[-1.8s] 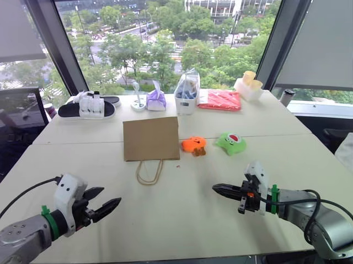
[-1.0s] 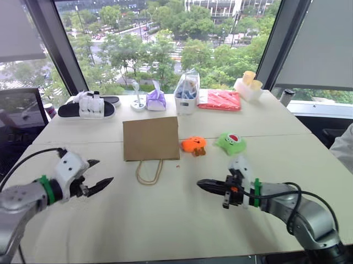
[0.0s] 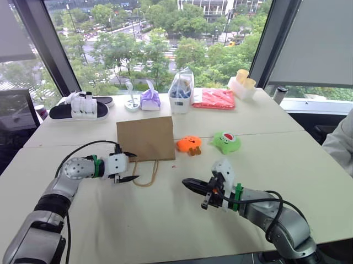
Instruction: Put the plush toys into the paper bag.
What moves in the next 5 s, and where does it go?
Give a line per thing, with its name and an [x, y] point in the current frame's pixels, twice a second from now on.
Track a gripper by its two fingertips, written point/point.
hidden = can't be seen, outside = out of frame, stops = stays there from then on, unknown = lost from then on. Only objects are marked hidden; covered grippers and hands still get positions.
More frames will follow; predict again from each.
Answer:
brown paper bag: [146, 140] [144, 140] [143, 140] [143, 140] [148, 149] [155, 160] [153, 162] [152, 160] [145, 162] [143, 161] [140, 160]
green plush toy: [226, 142] [225, 142] [223, 142] [223, 142] [223, 142] [221, 141] [221, 141] [221, 141] [222, 142] hidden [218, 141]
left gripper: [137, 156]/[140, 176] [133, 158]/[134, 178] [138, 157]/[139, 177] [145, 155]/[146, 164] [150, 153]/[150, 155] [164, 153]/[164, 155] [173, 145]/[173, 147] [167, 119]/[167, 120] [161, 130]/[161, 131] [155, 134]/[155, 135] [150, 137]/[150, 139]
right gripper: [182, 180]/[182, 182] [183, 182]/[183, 183] [184, 180]/[184, 181] [185, 178]/[185, 179] [183, 172]/[183, 173] [170, 172]/[170, 174] [157, 167]/[157, 168] [157, 172]/[157, 173] [163, 158]/[163, 160] [180, 140]/[171, 143] [191, 132]/[175, 136]

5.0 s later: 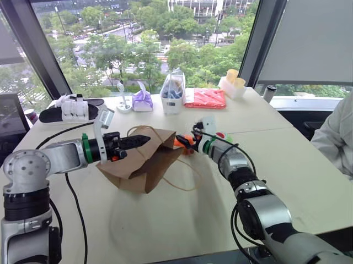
orange plush toy: [183, 144] [181, 144] [196, 124] [192, 140] [172, 162] [162, 161] [154, 162] stops
green plush toy: [218, 141] [216, 141] [216, 141] [218, 141] [221, 141] [222, 141] [222, 141] hidden hidden [222, 141] [207, 141]
left gripper: [150, 137]/[150, 139] [149, 137]/[149, 139] [150, 135]/[150, 136] [152, 130]/[152, 131] [156, 130]/[156, 131] [159, 131]/[159, 133] stops
right gripper: [191, 132]/[175, 136] [185, 140]/[180, 142] [201, 122]/[198, 124] [199, 137]/[196, 139] [178, 158]/[176, 161] [165, 156]/[164, 158] [154, 155]/[152, 158] [181, 128]/[168, 148] [203, 132]/[196, 146] [215, 136]/[213, 142] [206, 138]/[204, 142]

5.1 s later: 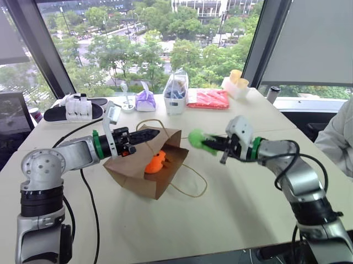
brown paper bag: [146, 162] [146, 162] [146, 162] [146, 162] [146, 160] [146, 160] [151, 158] [175, 154] [173, 159] stops
orange plush toy: [156, 163] [157, 164] hidden [157, 163] [156, 161] [155, 160] [160, 159] [179, 154] [178, 157] stops
green plush toy: [203, 141] [171, 157] [161, 166] [162, 168] [160, 166] [158, 165] [161, 163] [171, 154] [170, 158] stops
left gripper: [160, 131]/[160, 133] [163, 128]/[163, 130] [162, 128]/[162, 130] [161, 128]/[161, 129] [155, 122]/[155, 124] [153, 123]/[153, 125] [154, 120]/[154, 121] [162, 110]/[162, 112] [165, 120]/[166, 122] [153, 120]/[158, 122] [143, 148]/[155, 152]
right gripper: [204, 139]/[201, 142] [172, 153]/[170, 157] [157, 155]/[151, 166] [170, 140]/[160, 162] [208, 144]/[195, 158] [198, 171]/[194, 172] [198, 164]/[197, 166] [212, 116]/[211, 117] [207, 130]/[205, 131] [207, 147]/[201, 152] [191, 162]/[188, 164]

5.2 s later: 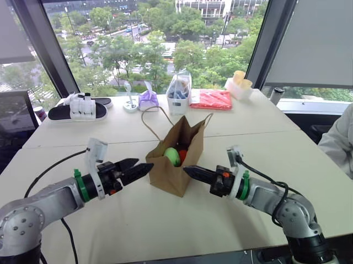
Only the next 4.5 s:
brown paper bag: [176, 158] [176, 160] [177, 160] [178, 161] [179, 161] [185, 159] [194, 151] [192, 145] [190, 144] [188, 144]
green plush toy: [172, 158] [170, 158] [172, 158] [173, 157] [175, 157] [182, 155] [192, 148] hidden hidden hidden
left gripper: [139, 160]/[154, 164] [157, 164]/[173, 176] [156, 164]/[172, 178] [161, 164]/[176, 181] [167, 163]/[177, 180] [172, 166]/[173, 169] [173, 148]/[175, 150] [159, 142]/[162, 145] [139, 150]/[148, 156] [120, 158]/[134, 167]
right gripper: [185, 167]/[183, 169] [175, 169]/[174, 170] [174, 169]/[173, 170] [172, 168]/[171, 170] [171, 167]/[169, 169] [174, 167]/[173, 169] [188, 175]/[187, 177] [189, 178]/[187, 180] [194, 173]/[192, 175] [199, 168]/[197, 169]

